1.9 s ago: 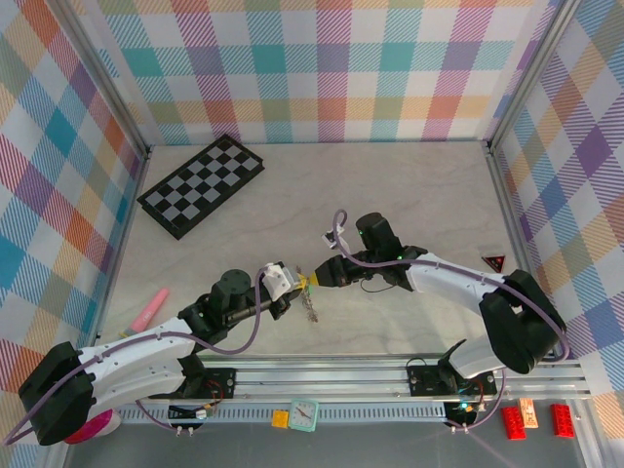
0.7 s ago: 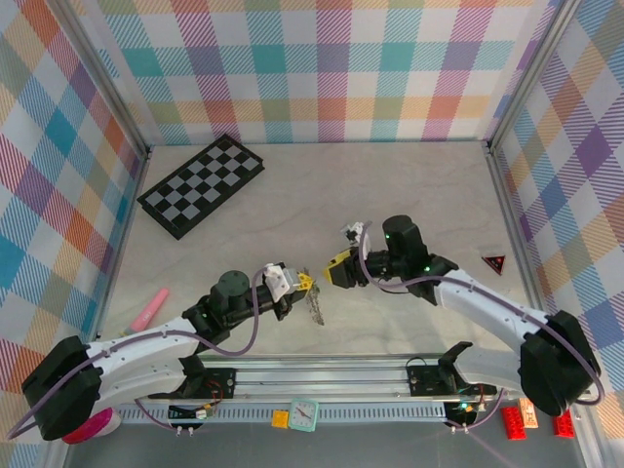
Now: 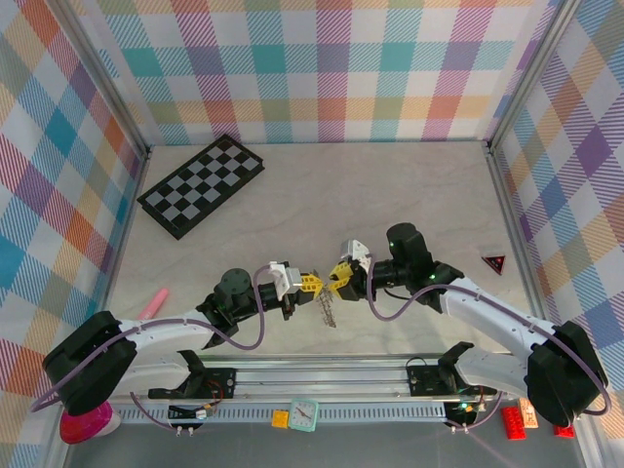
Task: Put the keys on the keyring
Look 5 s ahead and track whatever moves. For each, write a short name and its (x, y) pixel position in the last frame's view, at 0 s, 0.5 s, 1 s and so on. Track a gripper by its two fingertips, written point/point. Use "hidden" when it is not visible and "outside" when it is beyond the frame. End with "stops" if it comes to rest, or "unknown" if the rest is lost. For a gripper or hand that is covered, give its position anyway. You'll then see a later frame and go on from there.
robot's right gripper: (330, 287)/(330, 278) (329, 288)/(330, 281) (324, 289)/(324, 284) (324, 288)/(324, 287) (325, 280)/(325, 280) (323, 284)/(323, 283) stops

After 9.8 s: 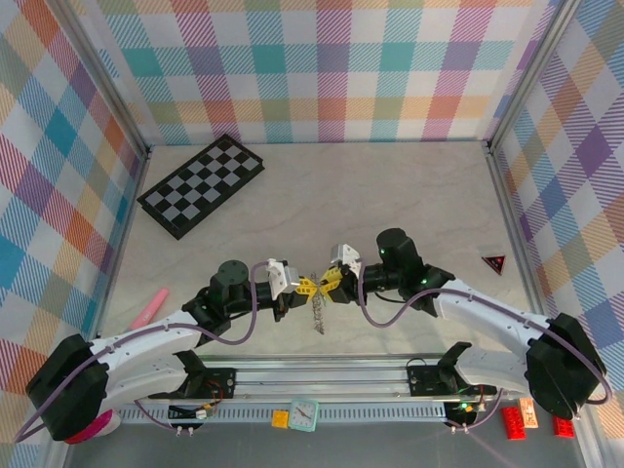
robot's right gripper: (320, 291)/(321, 284) (319, 291)/(319, 290) (321, 285)/(321, 284) (320, 293)/(320, 292) (322, 300)/(322, 284) (325, 297)/(327, 284) (322, 297)/(324, 284) (322, 307)/(324, 293) (321, 295)/(322, 290) (321, 299)/(321, 298) (327, 303)/(328, 290)

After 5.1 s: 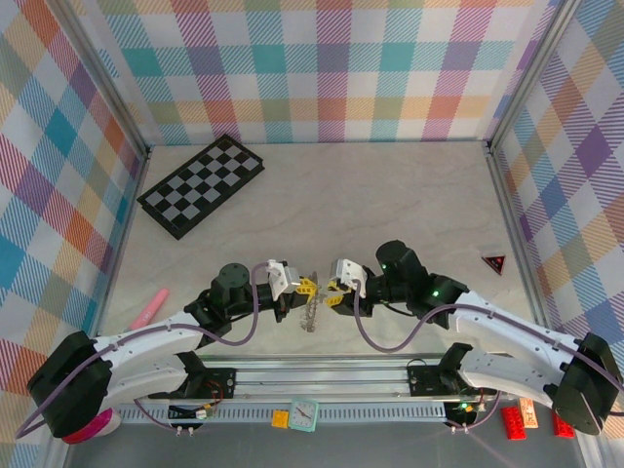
robot's right gripper: (326, 302)/(328, 290) (322, 297)/(323, 290) (322, 297)/(324, 287) (320, 297)/(321, 291) (324, 296)/(324, 296) (323, 295)/(323, 295) (326, 304)/(327, 292) (323, 296)/(323, 295) (325, 290)/(325, 289) (321, 293)/(321, 293) (326, 298)/(326, 284)

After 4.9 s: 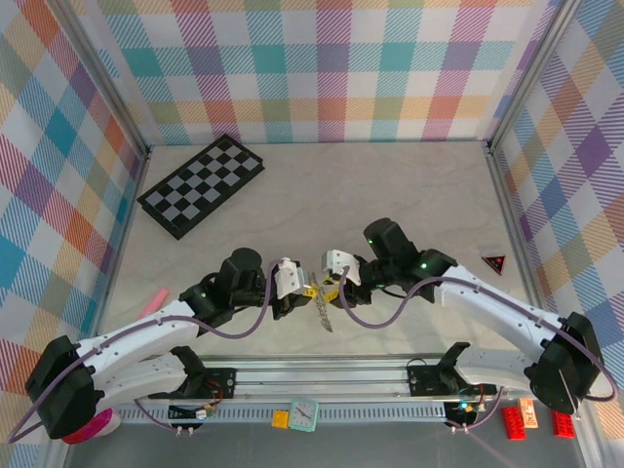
robot's right gripper: (325, 299)/(324, 284) (324, 294)/(324, 291) (323, 299)/(323, 292) (322, 294)/(322, 286) (323, 291)/(323, 290) (321, 290)/(321, 289) (327, 296)/(329, 283) (324, 295)/(324, 290) (323, 296)/(324, 293) (322, 293)/(322, 292) (320, 298)/(320, 298)

